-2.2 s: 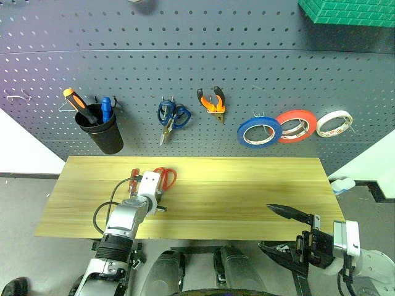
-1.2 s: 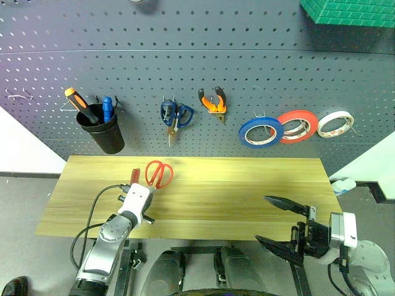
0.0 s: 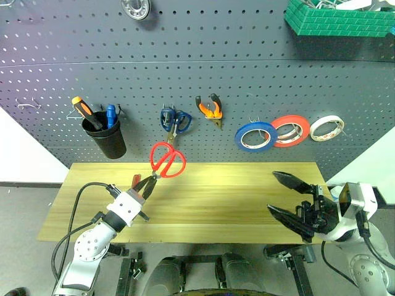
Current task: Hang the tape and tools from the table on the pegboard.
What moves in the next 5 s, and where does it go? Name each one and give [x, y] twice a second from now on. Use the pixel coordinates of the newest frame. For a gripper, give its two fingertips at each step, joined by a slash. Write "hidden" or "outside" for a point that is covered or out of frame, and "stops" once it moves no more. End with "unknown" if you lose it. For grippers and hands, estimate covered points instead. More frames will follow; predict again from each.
red scissors: [164, 166] [164, 151] [167, 140] [173, 138] [171, 137] [168, 136] [167, 135] [168, 133] [168, 133] [167, 130] [166, 126]
red-handled screwdriver: [135, 195] [135, 196] [134, 197] [134, 197] [133, 197] [133, 198] [132, 198] [131, 197] [131, 196] [129, 193] [128, 190]
left gripper: [152, 176]/[157, 178] [153, 161]/[157, 163] [157, 151]/[161, 152] [164, 148]/[168, 149] [150, 157]/[161, 161] [136, 166]/[155, 173] [121, 175]/[146, 183] [101, 182]/[131, 183] [104, 184]/[133, 183] [109, 187]/[136, 186] [112, 188]/[135, 187]
right gripper: [267, 205]/[272, 172] [272, 197]/[279, 166] [276, 196]/[282, 166] [276, 197]/[283, 167] [273, 201]/[280, 172] [270, 205]/[276, 177] [265, 208]/[271, 180] [251, 209]/[257, 178] [248, 214]/[252, 181] [251, 221]/[255, 186] [252, 220]/[257, 185]

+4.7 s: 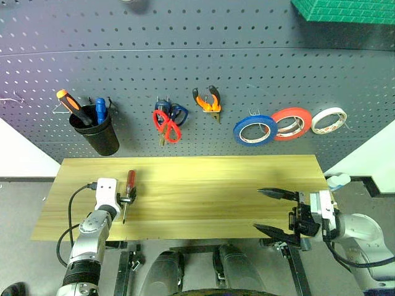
red scissors: [166, 128] [165, 125] [164, 122] [163, 122] [164, 123] [168, 128] [169, 136] [171, 137] stops
red-handled screwdriver: [128, 191] [127, 189] [126, 186] [127, 185] [126, 186] [125, 185] [126, 170] [116, 143] [106, 117] [88, 87] [84, 79]
left gripper: [110, 188]/[136, 187] [113, 187]/[135, 186] [117, 186]/[134, 186] [124, 185]/[132, 185] [125, 187]/[132, 187] [123, 187]/[131, 188] [122, 171]/[131, 175] [111, 144]/[121, 148] [100, 117]/[112, 122] [83, 89]/[97, 94] [79, 81]/[93, 86]
right gripper: [253, 224]/[257, 190] [251, 217]/[257, 182] [250, 210]/[257, 175] [249, 207]/[257, 171] [248, 196]/[257, 163] [248, 183]/[257, 152] [252, 180]/[260, 152] [255, 176]/[262, 151] [258, 171]/[264, 150] [257, 173]/[263, 152] [255, 179]/[262, 157]

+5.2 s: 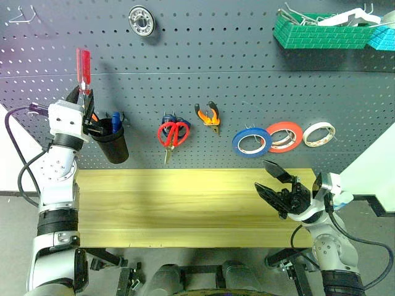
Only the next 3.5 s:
red-handled screwdriver: [85, 83] [92, 83] [103, 103] [109, 125] stops
left gripper: [80, 84]/[93, 89] [88, 86]/[100, 90] [94, 102]/[110, 106] [79, 106]/[115, 114] [98, 102]/[132, 113] [156, 136]/[177, 156] [158, 166]/[176, 178] [142, 176]/[164, 183]
right gripper: [254, 183]/[262, 160] [254, 184]/[262, 161] [255, 184]/[262, 161] [255, 182]/[263, 159] [254, 176]/[262, 153] [247, 170]/[257, 147] [243, 178]/[254, 159] [246, 176]/[267, 171]

